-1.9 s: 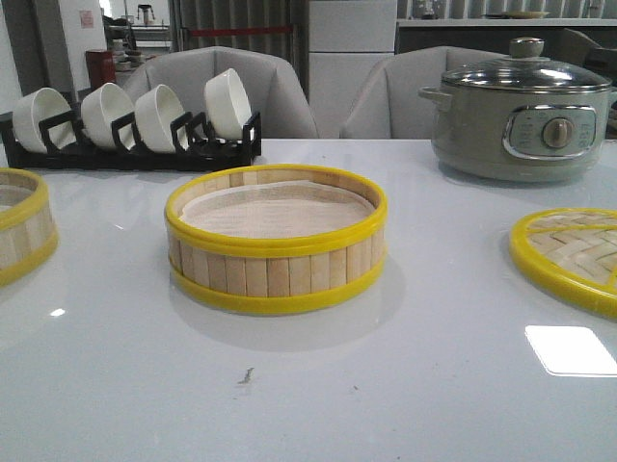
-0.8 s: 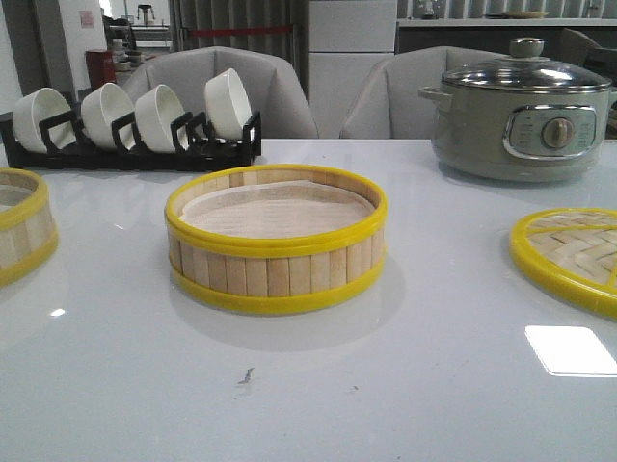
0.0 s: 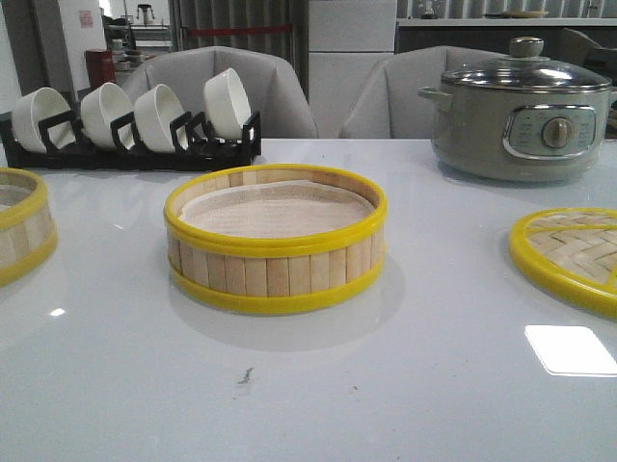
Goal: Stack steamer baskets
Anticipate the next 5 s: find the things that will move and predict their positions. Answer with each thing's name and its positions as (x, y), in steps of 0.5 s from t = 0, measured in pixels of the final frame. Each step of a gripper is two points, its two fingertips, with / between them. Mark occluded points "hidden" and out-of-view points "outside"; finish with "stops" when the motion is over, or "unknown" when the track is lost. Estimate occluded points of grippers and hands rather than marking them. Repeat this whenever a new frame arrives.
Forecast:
left gripper: outside outside outside outside outside outside outside outside (20, 92)/(0, 83) (69, 180)/(17, 170) (74, 238)/(19, 227)

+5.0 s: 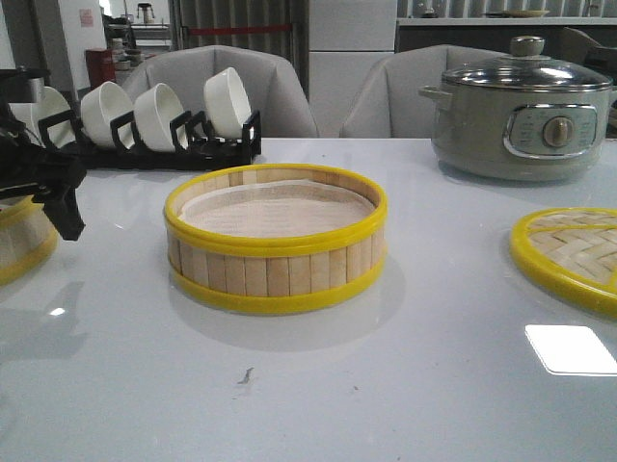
bamboo steamer basket with yellow rims: (21, 224) (21, 234) (66, 128) (220, 146) (264, 167) (274, 180) stops
left gripper: (74, 238)/(19, 227) (44, 242)/(27, 234) (144, 105)/(126, 102) (319, 126)/(301, 121) (371, 166)/(352, 160) (388, 190)/(363, 182) (400, 182)/(361, 173) (407, 148)/(362, 140) outside outside outside

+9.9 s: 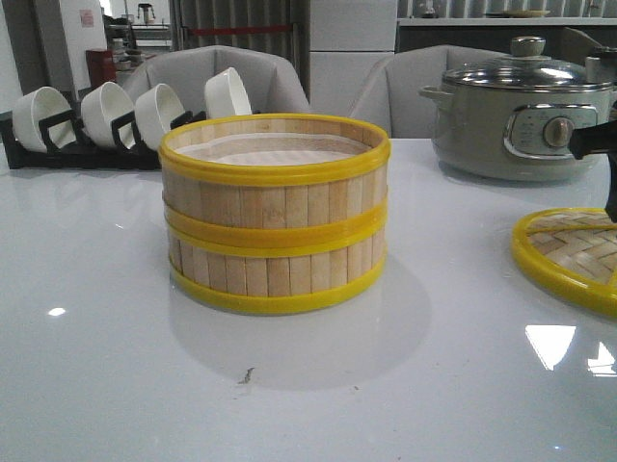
woven steamer lid with yellow rim: (575, 258) (575, 258) (575, 258) (575, 258) (575, 258) (573, 258) (571, 253) (503, 218) (393, 165) (283, 112) (276, 113)
right gripper: (612, 220)/(615, 220) (615, 223)/(615, 223) (612, 223)/(615, 223) (610, 223)/(615, 223) (609, 227)/(615, 227) (613, 229)/(615, 229) (614, 224)/(615, 224) (535, 186)/(543, 185) (407, 127)/(425, 125) (278, 69)/(306, 65) (266, 72)/(294, 67)

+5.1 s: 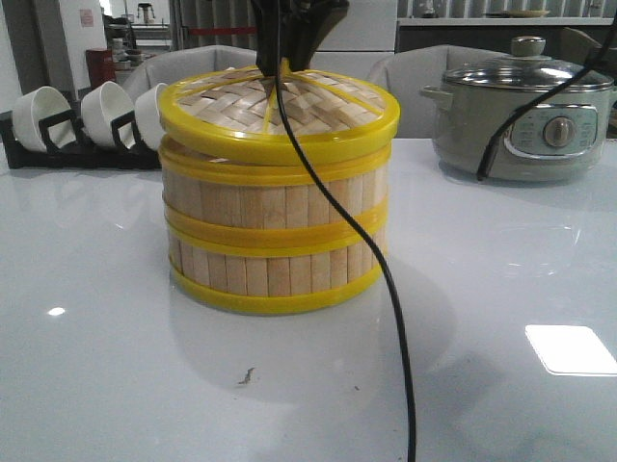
woven steamer lid with yellow rim: (280, 115) (273, 121) (271, 127) (273, 134) stops
right gripper: (268, 75)/(297, 70) (263, 79)/(293, 76) (261, 86)/(291, 82) (260, 87)/(291, 83) outside outside outside outside outside outside outside

